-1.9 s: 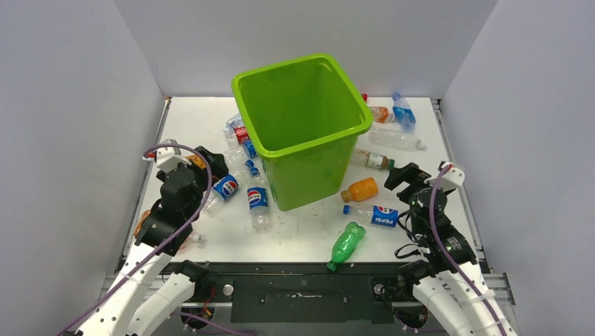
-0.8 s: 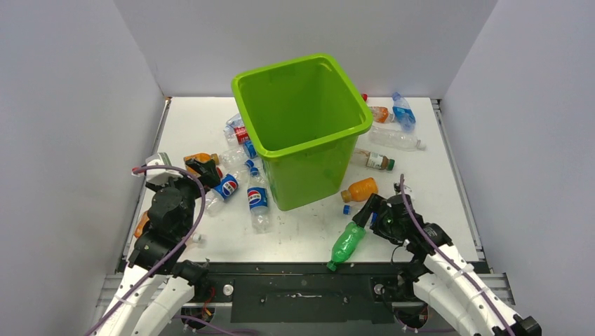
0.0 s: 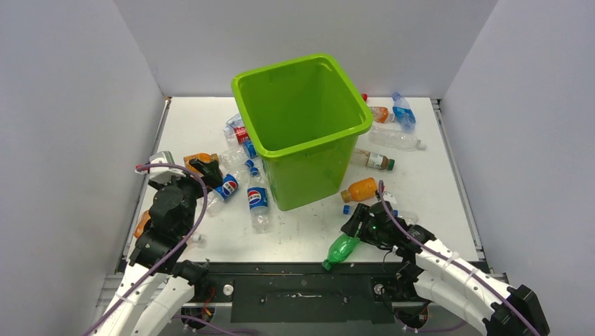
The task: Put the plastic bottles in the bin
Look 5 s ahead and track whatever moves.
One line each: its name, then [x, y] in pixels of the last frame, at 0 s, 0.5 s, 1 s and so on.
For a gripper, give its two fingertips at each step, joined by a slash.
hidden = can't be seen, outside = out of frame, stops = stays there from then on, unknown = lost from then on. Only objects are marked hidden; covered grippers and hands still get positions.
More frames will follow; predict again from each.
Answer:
green plastic bottle: [342, 249] [359, 214] [353, 204] [338, 194] [341, 172] [347, 160] [347, 157] [346, 156] [316, 125] [261, 67] hidden
robot's left gripper: [189, 171]/[214, 160] [185, 171]/[211, 160] [181, 145]/[208, 148] [275, 148]/[281, 170] [294, 169]/[301, 197] [300, 158]/[307, 185] [309, 156]/[318, 179] [316, 156]/[324, 176] [318, 161]/[321, 168] [247, 88]/[256, 91] [290, 105]/[298, 108]
robot's right gripper: [345, 229]/[358, 234] [359, 191]/[375, 195] [361, 177]/[373, 171] [338, 169]/[340, 155] [359, 150]/[359, 136] [373, 137]/[369, 127] [370, 136]/[366, 127] [367, 136]/[363, 129] [366, 137]/[364, 126] [427, 124]/[440, 129] [412, 163]/[437, 178]

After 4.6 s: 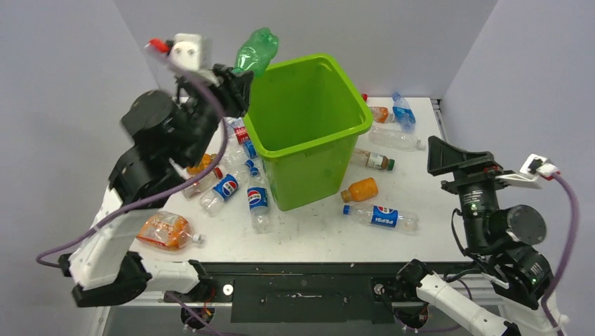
clear bottle with white cap: [396, 140] [396, 140] [396, 140] [396, 140] [396, 140] [396, 140] [396, 137] [397, 119] [403, 92] [390, 118] [354, 189]
robot's left gripper: [243, 70]/[253, 72] [293, 107]/[302, 111] [264, 93]/[297, 107] [182, 148]/[214, 151] [171, 167]/[200, 163] [184, 167]/[214, 163] [186, 166]/[216, 164] [187, 166]/[216, 163] [176, 166]/[205, 161] [190, 115]/[218, 129] [317, 127]/[321, 152]
robot's right gripper: [430, 135]/[448, 147] [409, 169]/[433, 184] [404, 174]/[429, 188] [388, 170]/[411, 185] [419, 140]/[426, 163] [405, 138]/[409, 159] [403, 128]/[405, 149] [404, 134]/[406, 144] [414, 72]/[421, 80] [384, 110]/[393, 101] [357, 189]/[357, 174]

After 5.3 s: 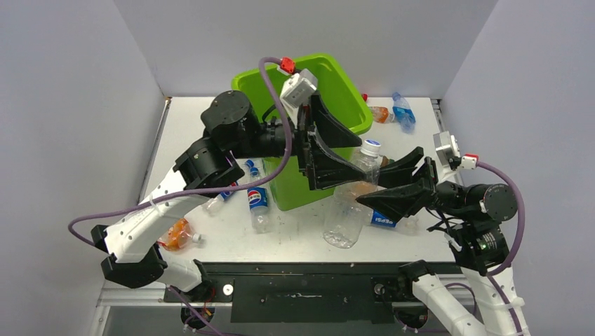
clear bottle with white cap: [352, 196] [352, 195] [350, 189] [279, 117] [276, 86] [286, 112] [292, 137] hidden hidden hidden hidden
robot's left gripper: [359, 140]/[363, 170] [369, 135]/[381, 160] [377, 150]/[380, 155] [293, 95]/[300, 102] [245, 31]/[256, 34] [282, 67]/[303, 74] [212, 94]/[245, 106] [214, 166]/[241, 177] [201, 175]/[228, 176] [205, 174]/[231, 175] [206, 174]/[232, 175]
robot's right gripper: [357, 191]/[358, 176] [357, 191]/[358, 176] [356, 194]/[359, 170] [387, 183]/[400, 156] [405, 172]/[425, 174] [391, 180]/[409, 191] [382, 189]/[402, 201] [369, 198]/[391, 208] [367, 182]/[387, 195] [366, 177]/[382, 192] [360, 178]/[374, 194]

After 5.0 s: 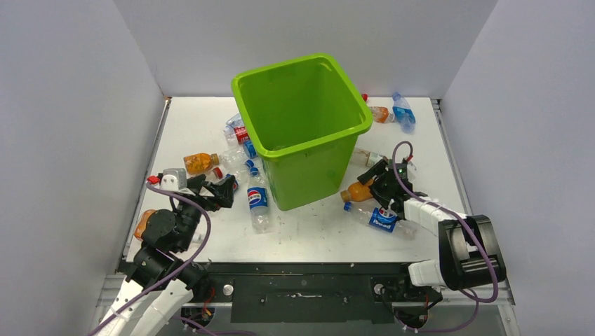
orange juice bottle with barcode label: [360, 191] [396, 163] [409, 155] [385, 167] [377, 159] [365, 147] [363, 143] [338, 122] [305, 102] [275, 84] hidden
robot's left gripper: [206, 174]/[232, 175] [201, 174]/[227, 172] [198, 142]/[221, 153] [300, 142]/[296, 166] [338, 155]/[337, 183] [344, 152]/[347, 181] [355, 164]/[356, 175] [339, 147]/[343, 157] [253, 92]/[264, 96] [266, 105]/[278, 108] [241, 99]/[272, 108]
robot's right gripper: [360, 178]/[374, 194] [384, 165]/[394, 177] [432, 144]/[443, 146] [393, 162]/[394, 145] [387, 151]/[386, 133] [366, 135]/[369, 120] [364, 133]/[367, 119] [367, 140]/[374, 120] [415, 166]/[435, 158] [409, 176]/[431, 186] [406, 176]/[428, 186]

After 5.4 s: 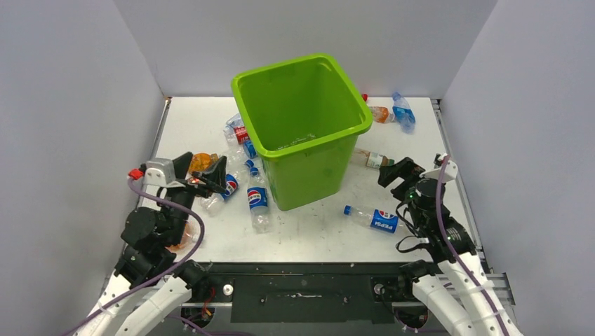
brownish bottle with green cap: [372, 160] [372, 160] [372, 160] [368, 163] [359, 173] [354, 182] [357, 183] [362, 183] [377, 179] [413, 156] [403, 160]
robot's left gripper: [193, 151]/[224, 154] [191, 166]/[221, 166] [194, 166]/[223, 166] [196, 165]/[225, 166] [198, 165]/[226, 167] [199, 165]/[227, 167] [199, 165]/[228, 167] [201, 165]/[229, 167] [200, 165]/[229, 167] [192, 154]/[215, 155] [271, 142]/[269, 162]
robot's right gripper: [382, 167]/[403, 179] [391, 152]/[406, 170] [380, 136]/[398, 151] [370, 153]/[386, 167] [358, 153]/[375, 164] [350, 175]/[370, 184] [350, 176]/[367, 184] [351, 172]/[363, 177] [372, 167]/[382, 174] [402, 151]/[412, 153] [396, 166]/[395, 151]

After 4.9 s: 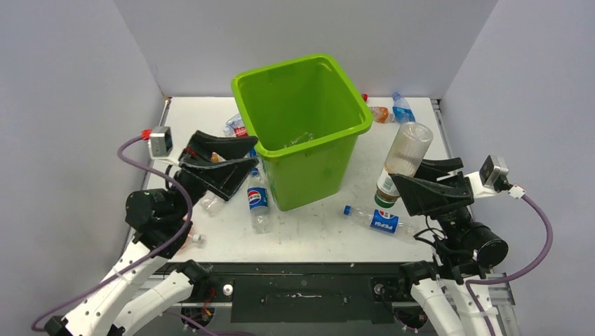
brownish bottle with green cap: [403, 163] [418, 154] [426, 156] [422, 155] [407, 147] [390, 137] hidden hidden hidden hidden hidden
robot's left gripper: [258, 138]/[258, 156] [338, 164]/[344, 200] [374, 163]/[388, 200] [394, 167]/[403, 207] [405, 182]/[407, 198] [364, 149]/[372, 162] [267, 81]/[281, 85] [266, 91]/[298, 107] [187, 131]/[223, 136] [171, 164]/[203, 164] [194, 163]/[226, 167]
robot's right gripper: [395, 168]/[395, 154] [415, 161]/[408, 140] [417, 170]/[410, 147] [413, 167]/[407, 146] [411, 168]/[406, 147] [405, 158]/[404, 129] [417, 157]/[430, 148] [414, 158]/[433, 169] [398, 157]/[416, 174] [401, 122]/[417, 142] [394, 109]/[412, 123]

